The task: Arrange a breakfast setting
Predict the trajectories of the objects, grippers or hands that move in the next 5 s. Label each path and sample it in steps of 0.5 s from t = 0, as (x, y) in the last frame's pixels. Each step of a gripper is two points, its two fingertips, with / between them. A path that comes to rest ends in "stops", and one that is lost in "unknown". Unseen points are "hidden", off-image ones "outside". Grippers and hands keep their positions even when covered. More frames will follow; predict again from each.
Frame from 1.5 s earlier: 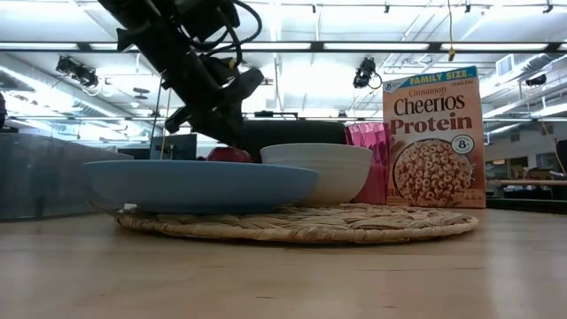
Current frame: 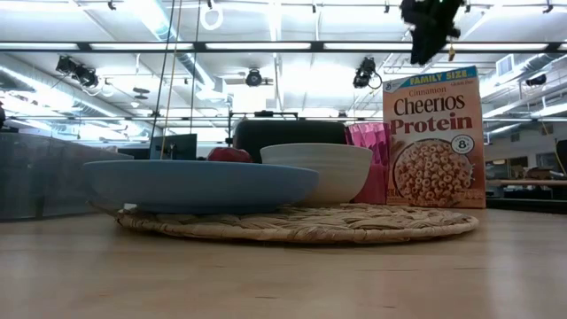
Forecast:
orange Cheerios cereal box: (434, 140) (451, 130) (468, 121) (456, 102) (457, 90) (499, 75) (501, 31) (474, 71) (470, 82) (461, 89) (460, 90)
robot's left gripper: outside outside outside outside outside outside outside (343, 24)/outside (353, 27)/outside (378, 49)/outside (379, 84)/(390, 47)
robot's right gripper: (411, 67)/(419, 68) (420, 100)/(424, 103) (444, 83)/(444, 83) (439, 59)/(439, 59) (434, 39)/(434, 39) outside outside outside outside outside outside

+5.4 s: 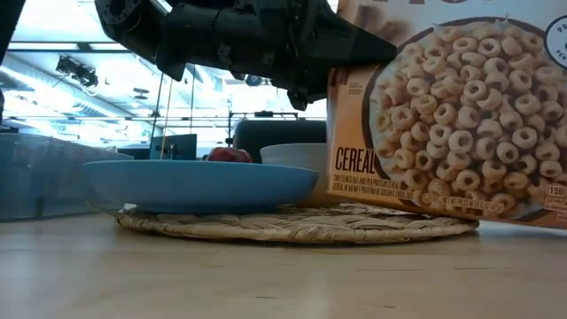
orange Cheerios cereal box: (456, 93) (461, 18) hidden hidden hidden hidden hidden (403, 19) (423, 35) (443, 51) (457, 64)
robot's left gripper: (380, 75)/(389, 53) outside outside outside outside outside outside outside outside outside outside
robot's right gripper: outside outside outside outside outside outside outside outside (495, 28)/(476, 49) (517, 52)/(496, 68) (504, 42)/(485, 58)

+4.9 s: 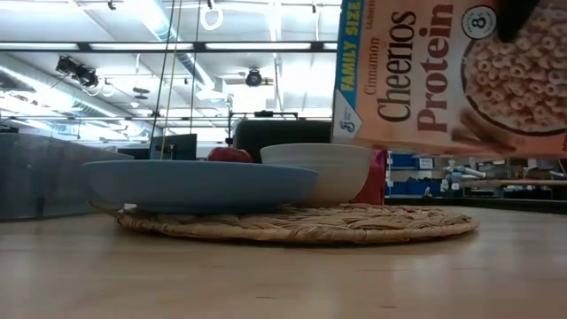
orange Cheerios cereal box: (459, 64) (452, 62) (444, 65) (446, 60) (445, 53) (441, 48) (435, 46) (430, 45) (438, 45) (446, 42) (454, 38)
robot's left gripper: outside outside (230, 43)/(247, 25) (243, 65)/(262, 52) (243, 65)/(262, 52) (244, 64)/(261, 53) (247, 59)/(263, 50) (242, 43)/(255, 33) (241, 42)/(253, 33) (234, 31)/(247, 20) outside
robot's right gripper: (505, 43)/(486, 59) (493, 34)/(476, 52) (489, 27)/(476, 51) (484, 6)/(486, 37) outside/(492, 22) outside/(480, 9) outside outside outside outside/(503, 3) outside

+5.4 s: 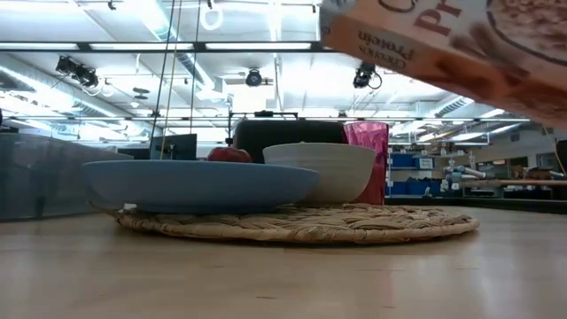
orange Cheerios cereal box: (461, 35) (434, 18) (417, 24) (425, 67) (449, 128) (431, 128) (432, 130) (433, 131) (436, 132) stops
robot's right gripper: outside/(539, 1) outside outside (428, 70)/(439, 71) (449, 138)/(461, 138) (435, 149)/(454, 149) (442, 141)/(469, 142) (461, 106)/(487, 111) (465, 73)/(485, 84) (469, 70)/(486, 80) outside/(489, 25)

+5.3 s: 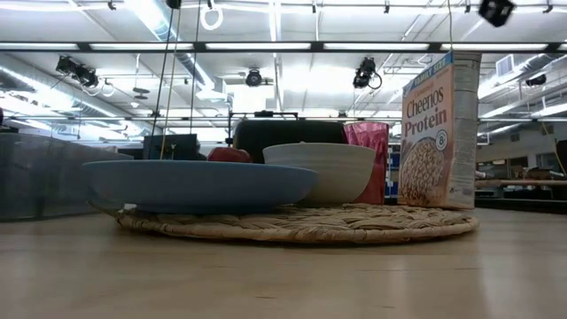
white ribbed bowl: (320, 172) (320, 172) (320, 172) (320, 172) (320, 171) (323, 168) (326, 165) (328, 162) (325, 160) (327, 160) (335, 162)
robot's right gripper: outside outside outside (376, 39)/(367, 50) (359, 151)/(348, 147) (353, 162)/(350, 160) (356, 162)/(355, 162) (366, 165)/(364, 164) (367, 164)/(365, 163) (359, 153)/(357, 152) (376, 147)/(374, 147)

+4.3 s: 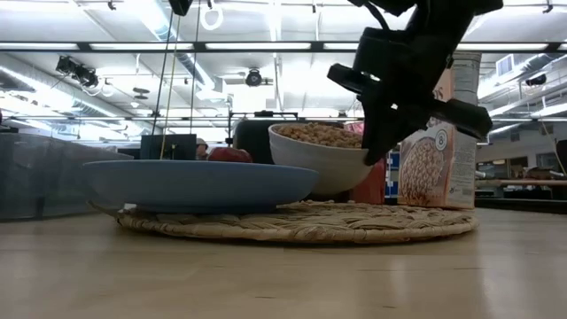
white ribbed bowl: (323, 159) (332, 161) (334, 165) (332, 169) stops
robot's left gripper: outside outside outside outside outside outside (179, 12)/(179, 11) (151, 21)/(151, 20) (133, 20)/(132, 20) (143, 58)/(142, 57) (147, 65)/(146, 65)
robot's right gripper: (365, 162)/(364, 161) (375, 157)/(373, 156) (368, 152)/(366, 152) (359, 148)/(352, 148) (345, 48)/(332, 56) outside outside (396, 32)/(394, 35) (434, 37)/(432, 40) (445, 63)/(442, 66) (444, 79)/(442, 82)

